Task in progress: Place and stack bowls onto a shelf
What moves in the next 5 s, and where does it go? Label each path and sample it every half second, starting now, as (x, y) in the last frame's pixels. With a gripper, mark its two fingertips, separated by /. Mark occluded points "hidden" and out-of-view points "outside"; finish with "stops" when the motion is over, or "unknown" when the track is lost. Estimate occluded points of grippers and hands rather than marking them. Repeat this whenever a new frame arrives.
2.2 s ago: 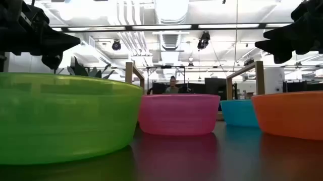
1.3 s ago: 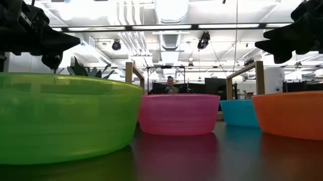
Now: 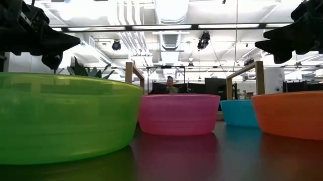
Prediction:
left gripper: (80, 40)/(79, 42) (80, 35)/(79, 37) (76, 17)/(74, 18) (73, 0)/(70, 0) (78, 0)/(75, 0) (82, 2)/(80, 3) (84, 8)/(82, 9) (84, 11)/(81, 12) stops
right gripper: (255, 44)/(263, 35) (254, 41)/(260, 28) (244, 21)/(248, 11) (223, 6)/(227, 6) (196, 21)/(201, 22) (177, 48)/(181, 48) (169, 76)/(173, 74) (165, 82)/(168, 78) (168, 95)/(166, 89) (170, 106)/(168, 102) (173, 101)/(172, 99)

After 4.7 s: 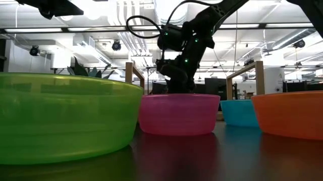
blue plastic bowl: (246, 113) (246, 113) (246, 113) (246, 113) (246, 113) (246, 113) (246, 113) (246, 113) (246, 113) (240, 104) (216, 85)
right gripper: (171, 109)/(169, 106) (174, 97)/(173, 95) (177, 92)/(176, 90) (176, 100)/(175, 98) (173, 92)/(171, 88) (171, 84)/(168, 80) (190, 88)/(187, 84) (222, 92)/(218, 90) (239, 101)/(235, 100) (236, 101)/(234, 99) (214, 80)/(213, 79)

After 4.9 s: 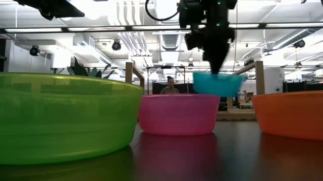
blue plastic bowl: (218, 84) (210, 87) (210, 100) (213, 107) (213, 108) (213, 108) (211, 108) stops
left gripper: (85, 15)/(82, 16) (85, 15)/(82, 16) (85, 15)/(82, 16) (85, 15)/(82, 16) (85, 15)/(82, 16) (85, 15)/(82, 16) (85, 15)/(83, 16) (87, 16)/(84, 18) (91, 22)/(88, 23) (95, 25)/(92, 27) (96, 22)/(94, 23)
right gripper: (215, 79)/(213, 78) (211, 83)/(210, 81) (212, 94)/(210, 93) (214, 103)/(212, 101) (215, 104)/(211, 102) (207, 94)/(203, 92) (205, 102)/(201, 100) (197, 92)/(195, 90) (181, 64)/(181, 62) (167, 50)/(168, 47) (166, 60)/(165, 54)

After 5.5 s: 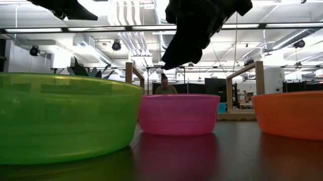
pink plastic bowl: (179, 115) (179, 115) (180, 115) (186, 66) (196, 69) (209, 93) (209, 97) (210, 101) (210, 104) stops
left gripper: (98, 18)/(95, 20) (98, 19)/(96, 20) (99, 20)/(97, 21) (100, 19)/(97, 20) (100, 18)/(97, 19) (100, 18)/(97, 19) (100, 18)/(97, 19) (100, 18)/(97, 19) (100, 18)/(98, 19) (100, 18)/(98, 19) (112, 16)/(105, 18)
right gripper: (166, 70)/(162, 60) (182, 101)/(178, 94) (182, 116)/(180, 112) (187, 65)/(186, 61) (200, 66)/(199, 63) (212, 88)/(211, 86) (211, 91)/(209, 89) (210, 87)/(207, 85) (204, 80)/(203, 78) (198, 74)/(198, 70) (182, 34)/(184, 32)

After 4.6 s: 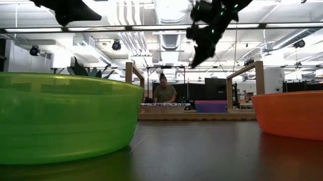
green plastic bowl: (62, 118) (62, 118) (62, 118) (62, 118) (62, 118) (62, 118) (72, 118) stops
patterned paper bowl: hidden hidden hidden hidden hidden hidden (97, 49) (154, 54) (170, 69) (167, 93) (167, 105)
left gripper: (101, 18)/(99, 20) (109, 20)/(102, 22) (93, 43)/(89, 45) (81, 71)/(74, 75) (68, 100)/(60, 105) (70, 107)/(67, 108) (100, 41)/(97, 39) (145, 48)/(143, 49) (158, 60)/(156, 62) (159, 72)/(157, 74) (158, 71)/(148, 70)
right gripper: (192, 68)/(191, 65) (184, 33)/(186, 31) (194, 31)/(195, 28) (195, 32)/(197, 30) (196, 33)/(198, 31) (196, 34)/(198, 32) (200, 41)/(202, 38) (202, 43)/(204, 41) (203, 45)/(205, 42) stops

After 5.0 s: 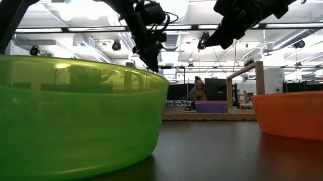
orange plastic bowl: (298, 115) (298, 115) (298, 115) (298, 115) (298, 115) (292, 115) (282, 114) (273, 114) (256, 109) (234, 100) (211, 91)
left gripper: (158, 71)/(148, 70) (150, 31)/(142, 23) (130, 33)/(125, 30) (114, 36)/(111, 37) (114, 38)/(111, 40) (113, 41)/(111, 43) (112, 44)/(110, 46) stops
right gripper: (203, 45)/(205, 43) (202, 44)/(204, 41) (204, 48)/(203, 41) (214, 60)/(209, 48) (258, 99)/(247, 88) (262, 103)/(250, 93) (240, 84)/(228, 75) (217, 65)/(207, 56) (207, 62)/(199, 54) (205, 70)/(200, 64) (203, 79)/(201, 74)

